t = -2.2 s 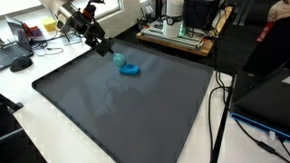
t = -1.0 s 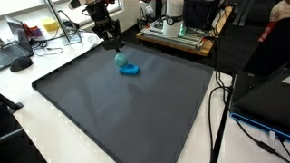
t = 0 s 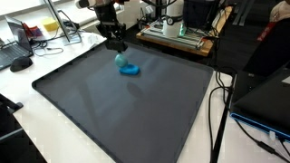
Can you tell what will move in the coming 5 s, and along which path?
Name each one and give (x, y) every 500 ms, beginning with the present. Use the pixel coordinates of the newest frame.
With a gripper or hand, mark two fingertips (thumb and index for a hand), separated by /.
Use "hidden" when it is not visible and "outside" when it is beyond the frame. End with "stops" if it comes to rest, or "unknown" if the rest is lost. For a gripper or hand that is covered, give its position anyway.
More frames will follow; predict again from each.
teal spoon: (121, 59) (122, 60) (123, 57) (127, 57) (129, 60) (132, 62) (128, 61) (125, 60) (121, 59) (117, 60) (116, 63)
gripper: (113, 45)/(120, 46) (117, 46)/(125, 49) (122, 43)/(130, 49) (130, 45)/(137, 51) (136, 51)/(141, 58) (142, 55)/(147, 62) (140, 56)/(145, 64) (129, 51)/(136, 58) (121, 49)/(129, 55) (112, 49)/(121, 53) (107, 53)/(117, 55)

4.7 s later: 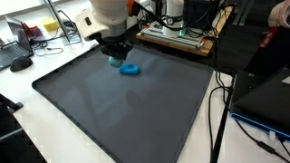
teal spoon: (116, 61) (116, 64) (116, 66) (112, 65) (120, 57) (127, 57) (129, 59) (128, 61) (130, 53) (129, 47) (128, 51)
gripper: (110, 50)/(119, 53) (107, 55)/(116, 56) (103, 56)/(111, 56) (99, 52)/(107, 52) (108, 41)/(117, 41) (119, 41)/(128, 41) (127, 45)/(135, 46) (126, 46)/(134, 47) (124, 37)/(133, 39) (123, 26)/(131, 28) (121, 29)/(128, 30)

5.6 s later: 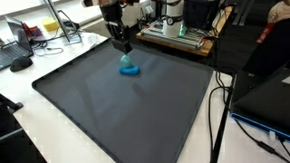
teal spoon: (126, 61) (122, 65) (122, 65) (123, 65) (124, 64) (124, 64) (124, 65) (124, 65) (124, 65) (126, 65) (128, 64)
operator's hand: outside outside outside outside outside outside (273, 3)/(265, 8) (271, 7)/(262, 16) (271, 8)/(261, 18) (271, 7)/(261, 17) (271, 4)/(262, 13)
gripper: (120, 45)/(125, 48) (118, 50)/(122, 53) (118, 50)/(122, 53) (121, 49)/(125, 53) (121, 49)/(125, 52) (119, 50)/(123, 53) (118, 51)/(121, 53) (116, 52)/(120, 53) stops

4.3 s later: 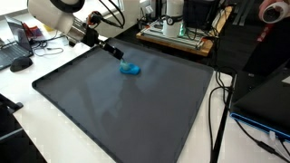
teal spoon: (125, 65) (127, 65) (130, 64) (134, 62) (133, 63) (132, 64) (132, 64) (129, 66) (126, 68) (123, 66) (122, 63)
blue dough lump: (130, 69) (132, 68) (134, 67) (138, 65) (138, 64) (138, 64) (137, 65) (134, 68) (131, 70) stops
operator's hand: (271, 8)/(261, 18) (271, 5)/(262, 14) (271, 2)/(262, 10) (273, 1)/(265, 6) (277, 1)/(270, 5) (280, 1)/(273, 4) outside outside outside outside outside
gripper: (116, 53)/(119, 55) (116, 53)/(119, 55) (118, 53)/(121, 55) (122, 54)/(125, 56) (120, 57)/(123, 59) (119, 58)/(122, 60) (119, 57)/(122, 59) (117, 56)/(121, 58) (114, 56)/(118, 58) (113, 53)/(118, 54) (114, 49)/(118, 49)

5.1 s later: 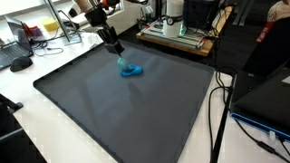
gripper: (114, 49)/(118, 50) (114, 50)/(117, 52) (113, 48)/(115, 52) (115, 47)/(116, 53) (115, 45)/(114, 51) (116, 45)/(116, 51) (118, 46)/(119, 53) (120, 47)/(121, 55) (122, 51)/(123, 61) (125, 56)/(126, 66) (126, 62)/(128, 72)

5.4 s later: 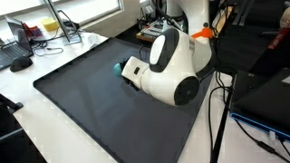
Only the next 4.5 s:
teal spoon: (120, 70) (119, 69) (118, 67) (116, 66) (117, 62) (118, 62) (119, 64) (120, 65) (116, 66) (114, 67)
gripper: (126, 67)/(128, 76) (117, 61)/(120, 70) (115, 55)/(118, 64) (110, 51)/(113, 59) (112, 45)/(114, 52) (112, 46)/(114, 51) (114, 49)/(115, 53) (114, 50)/(116, 53) (111, 50)/(112, 53) (109, 52)/(109, 54)

